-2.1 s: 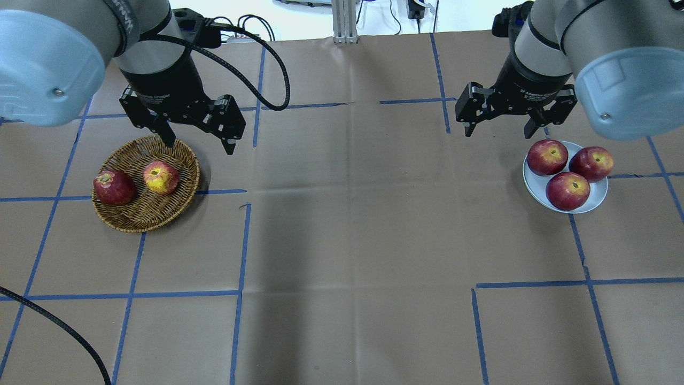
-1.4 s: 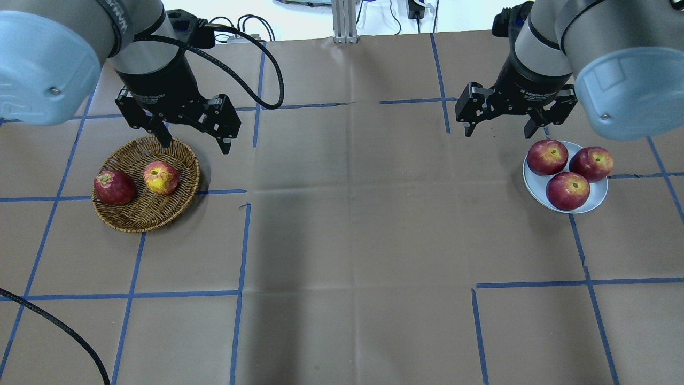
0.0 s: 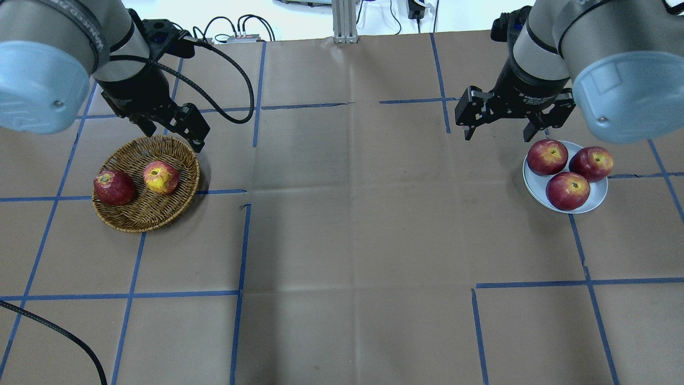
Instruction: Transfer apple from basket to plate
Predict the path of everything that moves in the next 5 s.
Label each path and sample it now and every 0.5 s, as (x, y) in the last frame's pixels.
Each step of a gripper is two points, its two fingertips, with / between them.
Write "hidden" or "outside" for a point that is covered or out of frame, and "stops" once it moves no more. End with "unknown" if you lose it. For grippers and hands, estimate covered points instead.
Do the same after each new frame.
red-yellow apple: (160, 176) (160, 176) (160, 176) (160, 177) (158, 178) (167, 173) (206, 158) (292, 149) (376, 146) (378, 162) (366, 169)
robot's left gripper: (151, 133)/(198, 146) (143, 146)/(176, 164) (144, 153)/(173, 170) (139, 164)/(167, 179) (145, 178)/(171, 191) (152, 182)/(169, 190) (185, 164)/(204, 171) (276, 155)/(297, 157) (360, 150)/(381, 151) (364, 167)/(385, 169) (349, 176)/(370, 178)

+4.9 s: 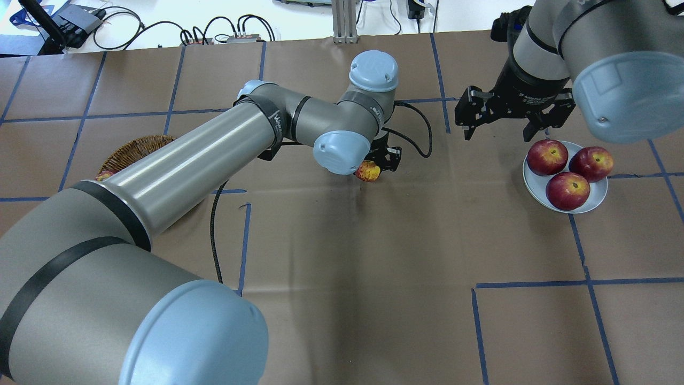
red-yellow apple: (368, 168) (356, 174) stops
robot's left gripper: (351, 174)/(372, 177) (342, 181)/(362, 183) (332, 180)/(366, 183) (313, 159)/(353, 163) (227, 129)/(273, 137) (163, 127)/(216, 133) (174, 126)/(226, 133) (184, 127)/(237, 134) (184, 128)/(237, 136) (183, 130)/(236, 138) (182, 141)/(235, 149)
robot's right gripper: (469, 135)/(523, 137) (469, 135)/(523, 137) (469, 135)/(523, 137) (469, 135)/(523, 137) (470, 134)/(524, 136) (455, 125)/(507, 127) (387, 118)/(434, 121) (356, 129)/(397, 131) (340, 148)/(379, 150) (342, 166)/(379, 168) (347, 170)/(374, 172)

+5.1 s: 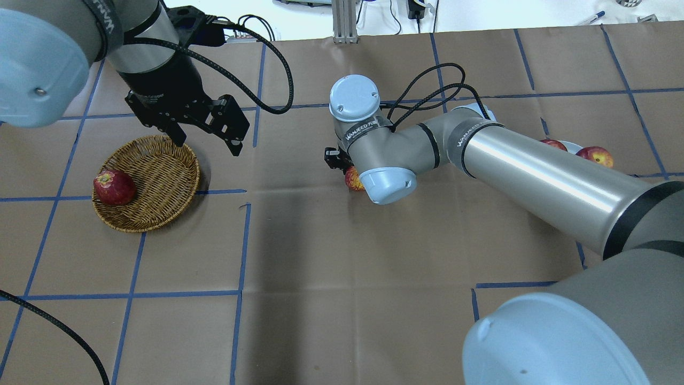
red-yellow apple: (357, 175) (387, 139) (481, 106) (539, 113) (588, 135) (586, 142) (580, 150) (581, 158) stops
robot's right gripper: (349, 170)/(373, 171) (369, 133)/(391, 134) (468, 104)/(494, 102) (551, 121)/(576, 117) (570, 134)/(593, 131) (567, 141)/(589, 138) (565, 145)/(589, 141) (563, 139)/(603, 132) (568, 117)/(615, 111) (527, 117)/(582, 116) (486, 129)/(544, 130)

